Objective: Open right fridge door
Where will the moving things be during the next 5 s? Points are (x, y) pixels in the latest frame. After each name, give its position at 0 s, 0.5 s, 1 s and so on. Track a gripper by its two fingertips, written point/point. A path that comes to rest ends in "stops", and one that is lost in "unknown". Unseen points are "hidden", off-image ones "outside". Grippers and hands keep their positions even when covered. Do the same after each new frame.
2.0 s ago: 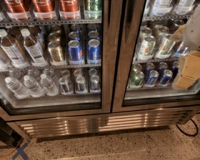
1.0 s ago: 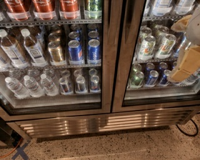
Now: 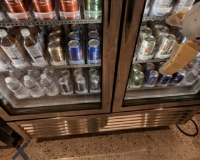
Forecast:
robot gripper: (160, 71)/(167, 21) (155, 64)/(164, 19) (150, 61)/(159, 16) (146, 59)/(154, 14) (142, 57)/(149, 11) (135, 56)/(141, 13) (131, 56)/(137, 15) (129, 55)/(135, 15) (128, 53)/(133, 16) (127, 51)/(131, 18) (127, 44)/(130, 20)

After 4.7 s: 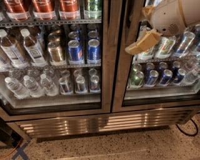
robot gripper: (127, 50)/(131, 18) (128, 41)/(130, 21) (129, 32)/(130, 23) (130, 30)/(130, 23) (131, 28)/(130, 23) (131, 28)/(130, 23) stops

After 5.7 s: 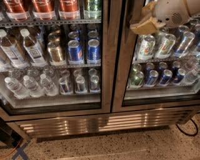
robot gripper: (131, 27)/(131, 22) (132, 27)/(132, 22) (131, 26)/(131, 22) (132, 26)/(132, 22) (132, 26)/(132, 22) (132, 26)/(132, 22) (131, 26)/(132, 22) (131, 26)/(132, 21) (132, 33)/(133, 16) (132, 44)/(136, 9) (133, 50)/(140, 6)

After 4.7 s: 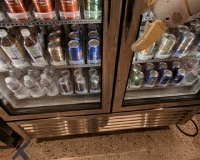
robot gripper: (132, 48)/(137, 7) (134, 50)/(140, 6) (135, 51)/(141, 8) (135, 51)/(141, 8) (132, 50)/(138, 4) (131, 50)/(137, 4) (131, 50)/(136, 4) (130, 49)/(135, 3) (129, 49)/(133, 2) (128, 48)/(133, 2) (128, 47)/(133, 1)

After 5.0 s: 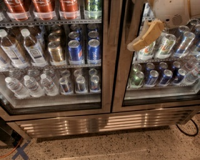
robot gripper: (128, 47)/(133, 1) (127, 38)/(133, 2) (126, 29)/(132, 2) (126, 22)/(132, 3) (128, 17)/(132, 5) (130, 16)/(132, 7) (131, 15)/(132, 8) stops

